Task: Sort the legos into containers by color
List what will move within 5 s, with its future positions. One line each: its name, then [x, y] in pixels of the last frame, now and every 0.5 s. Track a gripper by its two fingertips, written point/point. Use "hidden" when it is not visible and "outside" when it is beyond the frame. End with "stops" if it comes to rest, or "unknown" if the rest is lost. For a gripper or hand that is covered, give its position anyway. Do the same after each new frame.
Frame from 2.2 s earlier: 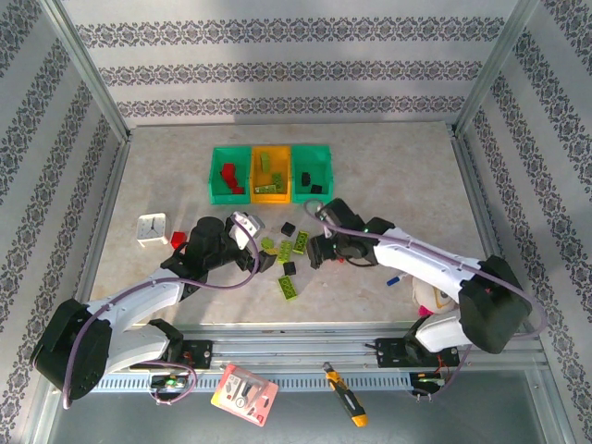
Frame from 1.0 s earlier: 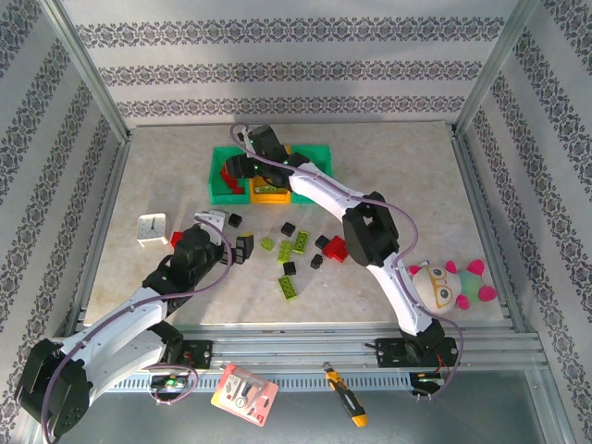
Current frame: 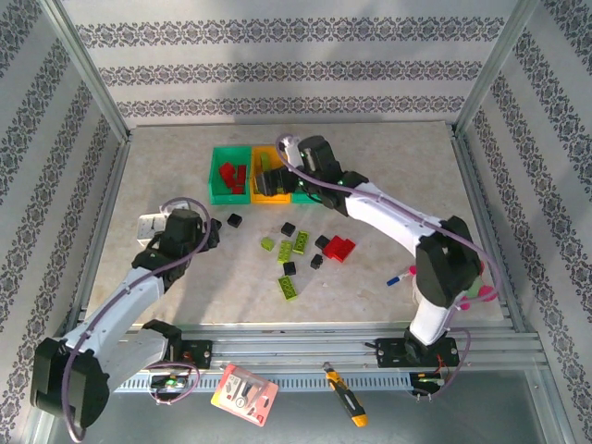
small red lego brick: hidden hidden hidden [181, 241] hidden hidden [236, 172] [236, 173] [236, 173] [236, 173] hidden
robot's left gripper: [174, 234]/[208, 227] [164, 240]/[189, 236] [172, 242]/[189, 241] [177, 235]/[187, 235] [213, 177]/[223, 177] [223, 166]/[241, 166] [207, 177]/[239, 180] [242, 219]/[269, 228] [259, 239]/[277, 245] [264, 236]/[272, 239] [279, 177]/[288, 179]
robot's right gripper: [259, 178]/[285, 169] [269, 210]/[294, 198] [269, 210]/[293, 198] [269, 206]/[295, 194] [274, 204]/[300, 193] [285, 203]/[312, 193] [284, 211]/[312, 201] [286, 219]/[315, 211] [294, 220]/[323, 214] [295, 219]/[324, 214] [300, 216]/[329, 212]

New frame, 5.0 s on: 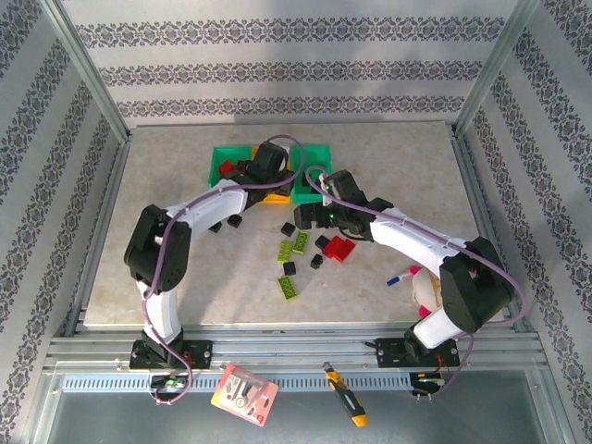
small black lego brick: [316, 262] [316, 262] [316, 262] [316, 262] [314, 262] hidden hidden hidden [303, 189] hidden hidden
robot's left gripper: [279, 177]/[287, 179] [264, 165]/[282, 168] [269, 177]/[296, 191] [267, 231]/[286, 255] [255, 242]/[274, 268] [256, 240]/[275, 267] [260, 235]/[279, 261] [254, 223]/[278, 245] [212, 208]/[244, 211] [193, 220]/[215, 211] [201, 227]/[216, 215]
robot's right gripper: [300, 216]/[329, 212] [310, 213]/[339, 211] [325, 222]/[355, 222] [310, 248]/[330, 242] [306, 263]/[322, 256] [312, 264]/[320, 260] [311, 197]/[319, 195] [303, 164]/[322, 162] [304, 174]/[332, 168] [286, 203]/[313, 193] [286, 203]/[313, 193]

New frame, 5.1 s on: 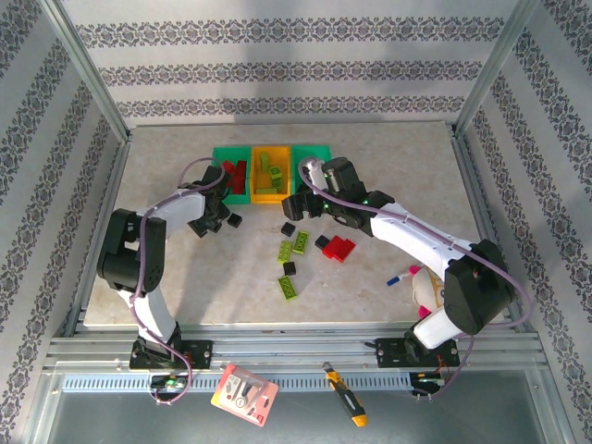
small black lego brick: [214, 225] [213, 226] hidden hidden hidden hidden [318, 174] [318, 174] [318, 174] [318, 175] [318, 180]
robot's left gripper: [202, 228]/[216, 217] [208, 227]/[215, 222] [262, 184]/[270, 180] [306, 168]/[315, 165] [286, 169]/[318, 167] [241, 205]/[274, 210] [219, 230]/[252, 234] [219, 228]/[252, 231] [233, 225]/[264, 233] [238, 228]/[269, 237] [257, 229]/[284, 239]
robot's right gripper: [286, 203]/[313, 193] [288, 204]/[315, 194] [318, 196]/[346, 192] [337, 198]/[366, 199] [333, 208]/[362, 207] [298, 223]/[323, 213] [277, 228]/[295, 217] [282, 229]/[290, 223] [286, 196]/[293, 192] [306, 157]/[316, 155] [308, 166]/[333, 159]

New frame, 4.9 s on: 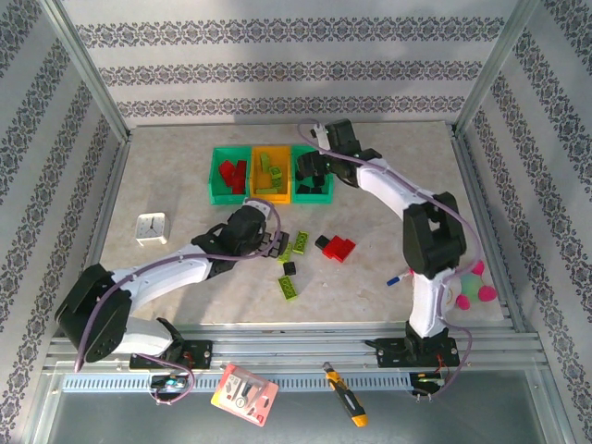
long lime green lego brick: [285, 252] [284, 253] hidden hidden hidden hidden [278, 168] stops
long red lego brick: [344, 251] [344, 251] [344, 251] [344, 251] [344, 251] [344, 251] [344, 251] [344, 251] [356, 251] hidden hidden
robot's left gripper: [253, 226]/[282, 236] [269, 243]/[291, 250] [275, 256]/[290, 260] [273, 248]/[282, 250] [265, 188]/[274, 189] [261, 162]/[272, 162] [251, 171]/[282, 177] [279, 211]/[301, 236] [290, 215]/[307, 244] [292, 215]/[309, 243] [289, 221]/[306, 250]
robot's right gripper: [304, 163]/[327, 157] [328, 199]/[354, 193] [329, 204]/[355, 199] [326, 201]/[351, 197] [317, 207]/[342, 201] [316, 209]/[341, 202] [326, 219]/[354, 214] [339, 243]/[366, 245] [353, 249]/[375, 255] [352, 248]/[378, 256] [361, 251]/[372, 255]

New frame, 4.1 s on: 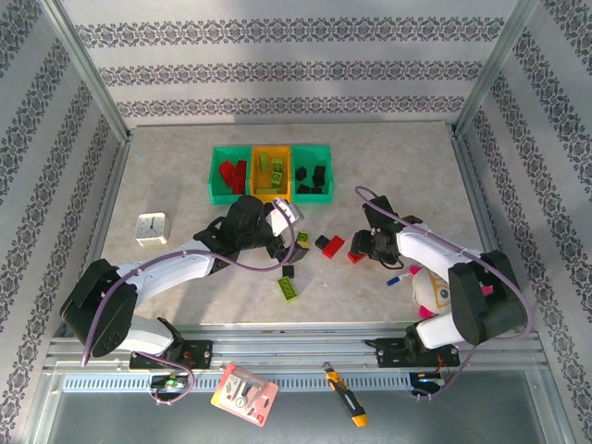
long red lego brick: [359, 252] hidden hidden hidden [235, 164] [231, 163] [228, 166] [228, 166] [228, 166] [228, 166] hidden
robot's left gripper: [291, 215]/[308, 244] [292, 215]/[309, 243] [288, 222]/[304, 251] [257, 220]/[280, 246] [237, 225]/[265, 245] [237, 228]/[265, 247] [214, 219]/[246, 227] [216, 212]/[243, 215] [227, 214]/[244, 217] [230, 218]/[238, 219] [241, 198]/[250, 199]
robot's right gripper: [358, 249]/[379, 255] [353, 250]/[378, 257] [360, 248]/[369, 252] [301, 201]/[310, 200] [241, 170]/[250, 168] [226, 164]/[241, 160] [249, 168]/[270, 161] [285, 205]/[307, 195] [293, 207]/[315, 198] [295, 203]/[318, 195] [313, 191]/[337, 186]

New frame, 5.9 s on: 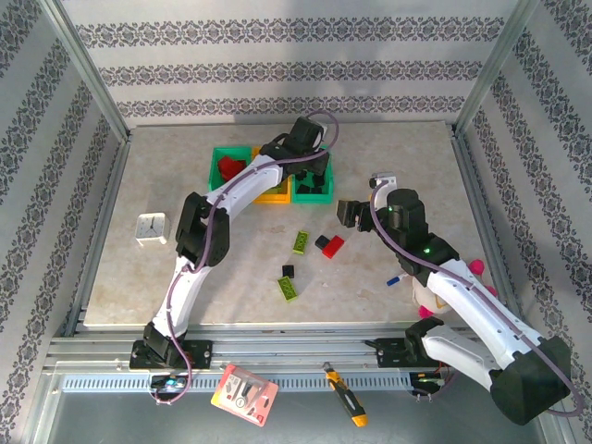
long lime green lego brick: [301, 242] [301, 242] [301, 242] [301, 242] hidden hidden hidden [266, 177] hidden [266, 177] [266, 177]
robot's left gripper: [314, 157]/[321, 159] [290, 171]/[316, 179] [282, 221]/[310, 230] [287, 241]/[308, 247] [294, 244]/[302, 246] [281, 213]/[289, 214] [264, 169]/[272, 169] [255, 166]/[282, 166] [263, 185]/[292, 197] [263, 227]/[287, 251] [260, 227]/[283, 254]
robot's right gripper: [342, 201]/[367, 198] [344, 204]/[371, 201] [342, 208]/[368, 204] [341, 209]/[367, 204] [340, 209]/[366, 204] [338, 210]/[364, 205] [333, 209]/[359, 205] [333, 211]/[358, 207] [327, 233]/[353, 225] [323, 255]/[347, 237] [325, 255]/[344, 238]

